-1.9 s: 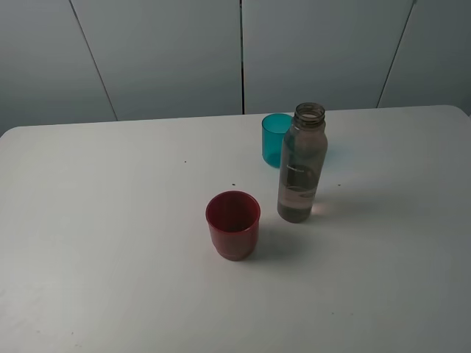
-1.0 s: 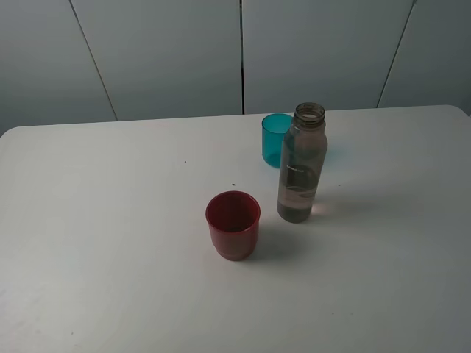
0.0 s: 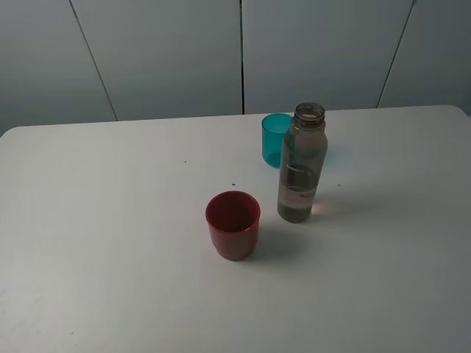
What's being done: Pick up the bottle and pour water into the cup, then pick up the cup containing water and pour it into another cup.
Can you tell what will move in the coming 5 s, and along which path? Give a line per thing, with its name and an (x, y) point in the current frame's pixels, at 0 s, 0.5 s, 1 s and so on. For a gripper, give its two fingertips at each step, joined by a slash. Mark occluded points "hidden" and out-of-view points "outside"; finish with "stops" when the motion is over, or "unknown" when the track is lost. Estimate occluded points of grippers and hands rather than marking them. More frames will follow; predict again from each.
black robot gripper: outside outside outside outside (334, 124)/(399, 109) (317, 162)/(375, 141) (309, 183)/(360, 157) (291, 178)/(341, 155) (273, 172)/(323, 152) (262, 166)/(306, 150) (268, 163)/(302, 151)

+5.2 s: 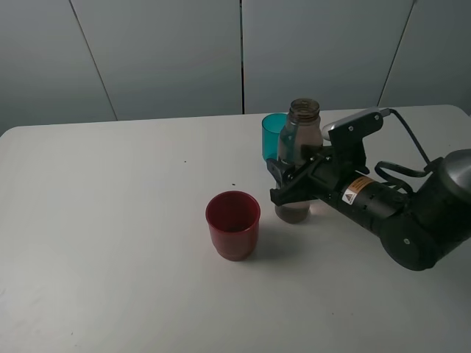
smoky transparent bottle: (298, 163) (304, 158) (323, 130) (341, 102) (341, 107) (341, 104) (342, 98) (342, 94) (343, 88) (344, 82) (346, 77)
black robot gripper: (268, 163)/(302, 151) (273, 159)/(308, 146) (297, 137)/(329, 114) (320, 117)/(348, 83) (320, 126)/(340, 84) (325, 128)/(336, 80) (328, 126)/(333, 75) (331, 124)/(332, 73) (333, 118)/(331, 68) (336, 111)/(330, 63) (339, 106)/(330, 59)

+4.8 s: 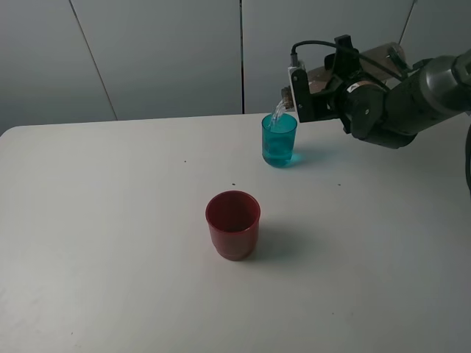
smoky transparent bottle: (344, 78) (347, 76) (349, 71) (348, 67) (345, 65) (346, 67) (346, 68) (356, 72) (367, 77) (374, 88) (376, 107)
black robot gripper: (338, 107)/(329, 60) (341, 104)/(331, 58) (344, 100)/(332, 53) (343, 97)/(329, 51) (342, 96)/(326, 50) (343, 97)/(327, 51) (344, 98)/(328, 53) (341, 96)/(345, 62) (337, 93)/(364, 73) (337, 98)/(377, 87) (344, 113)/(382, 104)

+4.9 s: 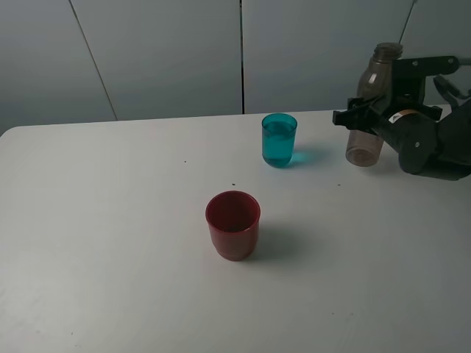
smoky transparent bottle: (375, 107) (378, 108) (373, 118) stops
black robot gripper: (342, 113)/(381, 104) (351, 110)/(387, 105) (349, 116)/(384, 113) (345, 100)/(399, 97) (362, 40)/(412, 32) (317, 61)/(379, 34) (274, 111)/(330, 85) (254, 146)/(300, 116) (251, 152)/(293, 122) (255, 156)/(294, 129) (258, 153)/(297, 130)

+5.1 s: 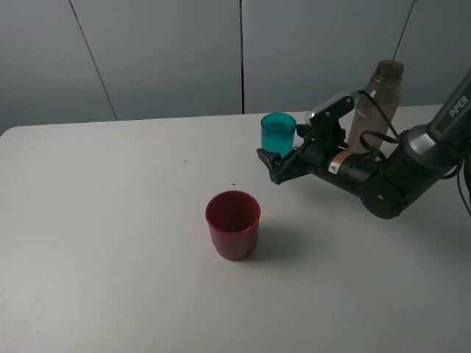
teal translucent cup: (277, 139) (277, 139) (278, 139) (278, 139) (279, 139) (278, 137) (284, 122) (291, 127) (281, 137) (271, 147) (268, 145)
black robot gripper: (258, 152)/(297, 129) (254, 148)/(293, 128) (250, 147)/(288, 127) (252, 146)/(288, 128) (255, 145)/(288, 129) (255, 143)/(288, 129) (258, 132)/(297, 114) (262, 141)/(306, 118) (256, 157)/(298, 125) (249, 174)/(290, 133) (249, 174)/(286, 130)

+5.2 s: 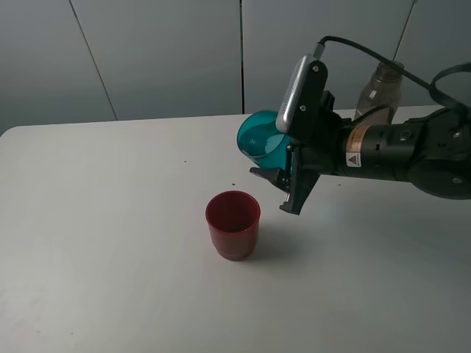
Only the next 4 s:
teal translucent cup: (268, 142) (268, 144) (266, 145) (265, 147) (267, 147) (269, 148) (268, 151) (266, 155) (265, 156)
black robot gripper: (251, 170)/(286, 127) (253, 171)/(283, 127) (253, 171)/(280, 126) (253, 174)/(275, 126) (259, 173)/(273, 123) (265, 174)/(267, 122) (268, 176)/(264, 125) (270, 180)/(263, 130) (273, 179)/(260, 131)

